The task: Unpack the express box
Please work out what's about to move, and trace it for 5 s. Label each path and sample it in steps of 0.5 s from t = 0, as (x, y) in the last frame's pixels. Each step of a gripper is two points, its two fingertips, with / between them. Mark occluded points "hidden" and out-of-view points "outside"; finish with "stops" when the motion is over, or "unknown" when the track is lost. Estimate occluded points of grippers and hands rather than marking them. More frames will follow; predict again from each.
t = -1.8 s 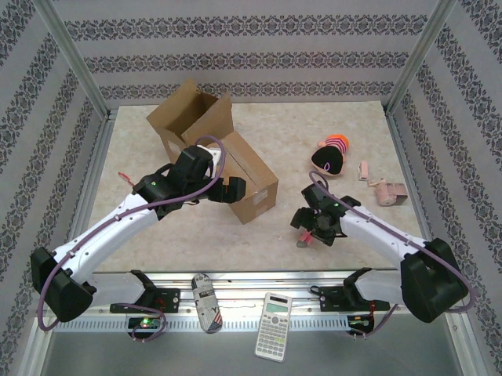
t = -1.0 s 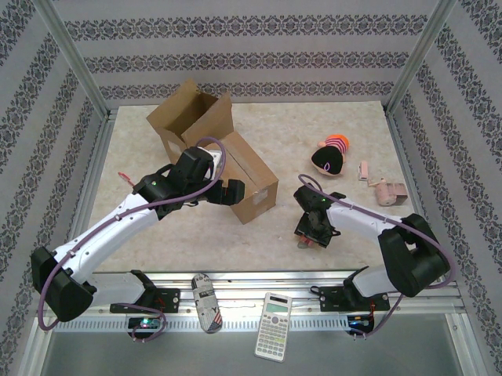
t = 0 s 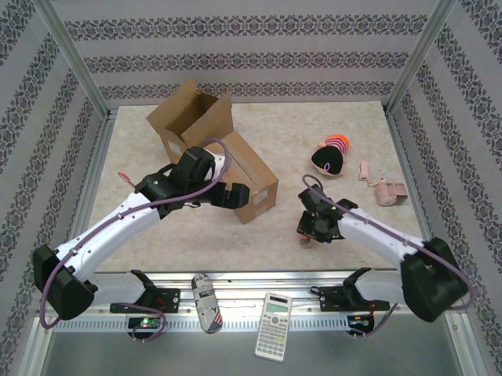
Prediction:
pink utility knife: (316, 223) (300, 186) (280, 179) (277, 179) (271, 178) (266, 178) (258, 163) (251, 153) (249, 150) stops
robot's left gripper: (221, 190)/(246, 195) (248, 181)/(270, 186) (267, 174)/(288, 177) (271, 169)/(288, 171) (276, 167)/(281, 167) (275, 165)/(277, 166) (259, 144)/(261, 143) (255, 137)/(256, 137) stops
robot's right gripper: (304, 230)/(312, 234) (296, 204)/(304, 204) (279, 200)/(286, 198) (277, 199)/(285, 197) (275, 200)/(282, 197) (274, 197)/(286, 193) (277, 171)/(291, 172) (258, 173)/(263, 173) (262, 166)/(263, 166) (258, 166)/(258, 166) (258, 164)/(257, 164)

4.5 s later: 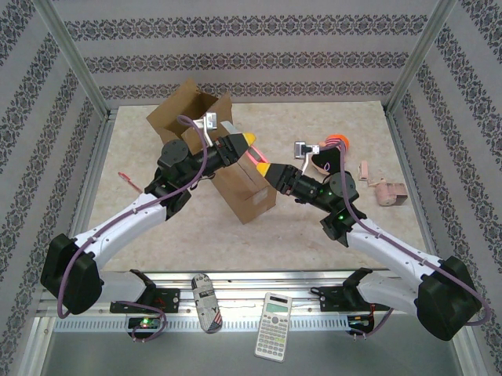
pink utility knife: (249, 150) (249, 150) (249, 149) (248, 148) (248, 145) (252, 144) (246, 148) (240, 150) (236, 151) stops
robot's left gripper: (252, 137)/(253, 136) (252, 136)/(253, 135) (252, 135)/(252, 134) (237, 142)/(248, 140) (194, 159)/(213, 152) (193, 177)/(210, 165) (208, 173)/(224, 160) (209, 176)/(224, 163) stops
robot's right gripper: (258, 166)/(258, 166) (258, 164)/(257, 164) (258, 163)/(257, 163) (257, 164)/(257, 165) (256, 157)/(258, 157) (257, 153)/(261, 152) (252, 155)/(256, 154) (244, 157)/(248, 155) (240, 158)/(244, 156) stops

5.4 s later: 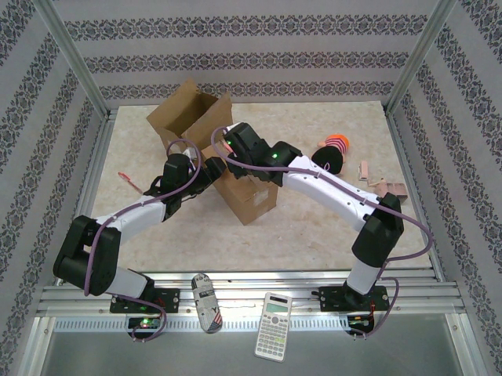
pink utility knife: (232, 152) (232, 152) (233, 158) (234, 164) (237, 171) (240, 177) (243, 181) (248, 187) (252, 193) (258, 201) (267, 210)
robot's right gripper: (235, 160)/(240, 158) (236, 160)/(240, 158) (237, 165)/(241, 163) (238, 168)/(242, 166) (241, 173)/(245, 171) (244, 179)/(248, 177) (246, 181)/(251, 179) (254, 187)/(258, 185) (258, 195)/(262, 192) (263, 204)/(268, 202) (272, 215)/(277, 212)

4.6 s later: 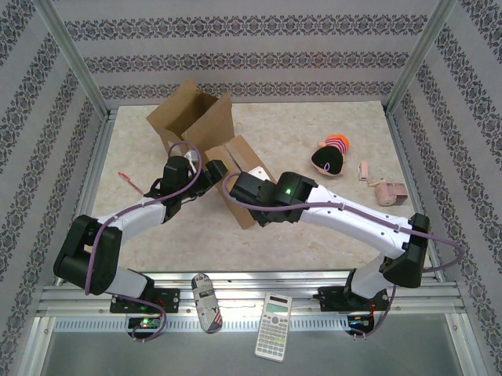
pink utility knife: (259, 203) (269, 211) (295, 218) (316, 212) (305, 207) (286, 202) (274, 195) (270, 185) (268, 182) (266, 181) (263, 178)
taped cardboard express box: (242, 182) (242, 183) (242, 182) (242, 182) (242, 182) (242, 182) (241, 180) (238, 176) (236, 175) (233, 174) (226, 180)
tall cardboard box with raised flaps: (193, 128) (193, 128) (193, 128) (193, 128) (193, 128) (199, 120) (203, 115) stops
robot's left gripper: (213, 179)/(225, 168) (213, 179)/(226, 168) (213, 177)/(226, 165) (193, 158)/(203, 153) (183, 178)/(183, 178) (181, 158)/(181, 158) (182, 165)/(182, 165) (191, 155)/(202, 149) (202, 143)/(216, 140) (201, 144)/(215, 143) (187, 163)/(204, 163)
robot's right gripper: (265, 207)/(270, 204) (273, 216)/(278, 214) (292, 222)/(297, 220) (325, 215)/(330, 214) (313, 207)/(318, 206) (294, 207)/(299, 207) (281, 201)/(285, 200) (281, 186)/(285, 185) (278, 185)/(283, 185) (277, 183)/(281, 182) (273, 178)/(278, 177)

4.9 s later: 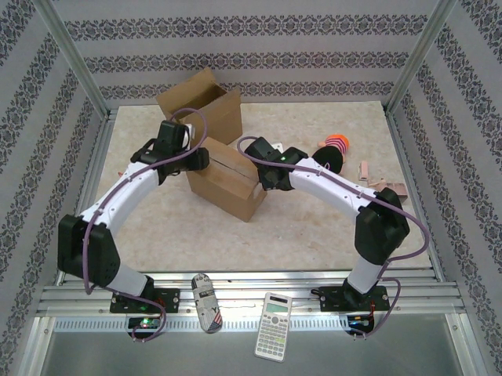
pink utility knife: (264, 178) (262, 177) (260, 176) (257, 174) (254, 172) (263, 171) (284, 166) (280, 175) (277, 183) (274, 182) (272, 184)
taped cardboard express box: (227, 179) (221, 182) (218, 182) stops
robot's left gripper: (189, 159)/(205, 158) (178, 169)/(202, 167) (171, 160)/(200, 158) (176, 159)/(205, 158) (177, 163)/(204, 162) stops
robot's right gripper: (274, 178)/(278, 178) (270, 176)/(275, 175) (267, 173)/(271, 173) (262, 172)/(266, 172) (262, 173)/(266, 172) (267, 178)/(272, 178) (285, 175)/(289, 175) (278, 193)/(281, 194) (277, 192)/(280, 194) (274, 191)/(276, 192) (273, 191)/(275, 193)

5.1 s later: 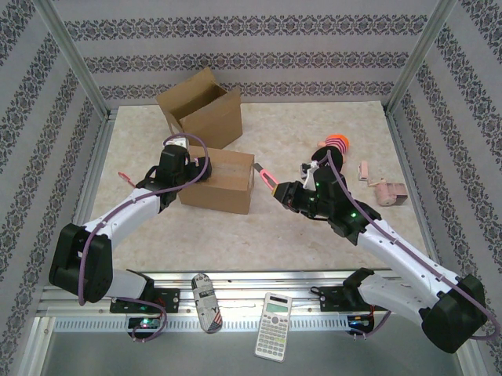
pink utility knife: (272, 184) (272, 184) (273, 185) (273, 185) (272, 184) (271, 184) (270, 185) (269, 187) (268, 188) (267, 190) (265, 192)
robot's right gripper: (273, 192)/(275, 194) (272, 193)/(274, 195) (274, 193)/(276, 194) (273, 193)/(276, 195) (272, 194)/(274, 195) (272, 193)/(275, 194) (270, 193)/(273, 195) (269, 194)/(271, 196) (267, 198)/(270, 200) (266, 200)/(268, 202) (264, 204)/(267, 206)

